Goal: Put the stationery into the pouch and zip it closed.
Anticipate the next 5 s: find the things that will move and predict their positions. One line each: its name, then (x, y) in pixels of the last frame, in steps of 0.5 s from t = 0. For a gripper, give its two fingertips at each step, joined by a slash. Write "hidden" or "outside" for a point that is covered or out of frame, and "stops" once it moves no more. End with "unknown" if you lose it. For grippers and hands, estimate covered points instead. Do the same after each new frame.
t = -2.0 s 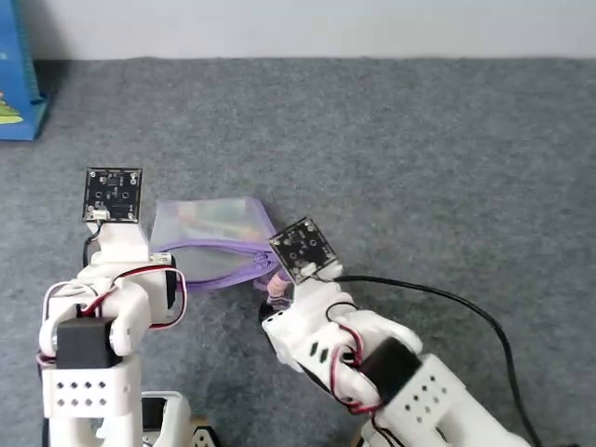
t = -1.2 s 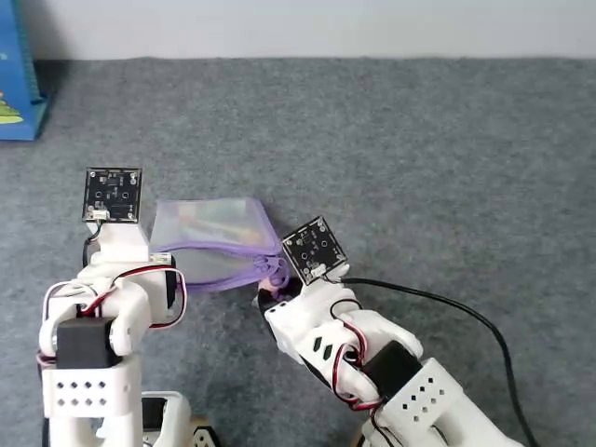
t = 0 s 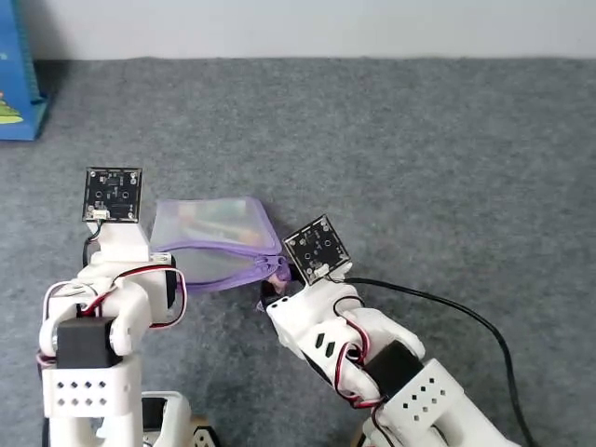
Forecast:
purple mesh zipper pouch: (213, 245) (213, 246) (220, 245) (263, 240) (297, 235) (314, 246) (332, 266) (338, 274) stops
left gripper: (136, 253)/(143, 253) (136, 253)/(143, 253) (146, 238)/(165, 242) (237, 210)/(270, 227) (309, 210)/(348, 243) (350, 246)/(385, 292) (366, 262)/(403, 308) (291, 239)/(339, 278) (240, 255)/(282, 294) (243, 294)/(272, 336) (272, 295)/(298, 336)
right gripper: (264, 280)/(287, 265) (262, 284)/(281, 274) (278, 302)/(294, 291) (305, 330)/(322, 315) (314, 340)/(334, 327) (316, 341)/(335, 328) (321, 338)/(337, 325) (324, 329)/(341, 320) (327, 321)/(345, 315) (331, 318)/(348, 311) (331, 318)/(348, 311)

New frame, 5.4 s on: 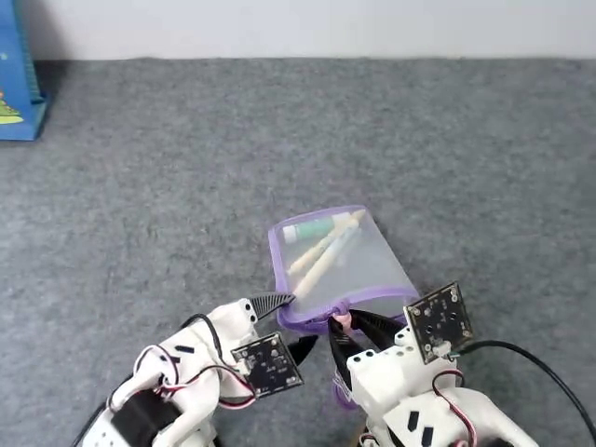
purple mesh zipper pouch: (340, 272) (329, 266) (319, 261) (317, 260) (349, 277) (374, 291) stops
left gripper: (295, 296)/(319, 336) (289, 294)/(306, 327) (283, 293)/(294, 317) (277, 291)/(283, 308) (272, 290)/(278, 300) (266, 288)/(279, 298) (241, 279)/(289, 310) (196, 266)/(248, 276) (190, 276)/(227, 284) (184, 286)/(205, 292) (179, 293)/(188, 298)
right gripper: (331, 318)/(348, 311) (351, 303)/(368, 297) (370, 288)/(388, 284) (394, 273)/(410, 270) (433, 261)/(446, 258) (462, 254)/(477, 254) (449, 268)/(480, 283) (434, 285)/(461, 291) (435, 290)/(456, 295) (435, 296)/(450, 298) (436, 300)/(446, 301)

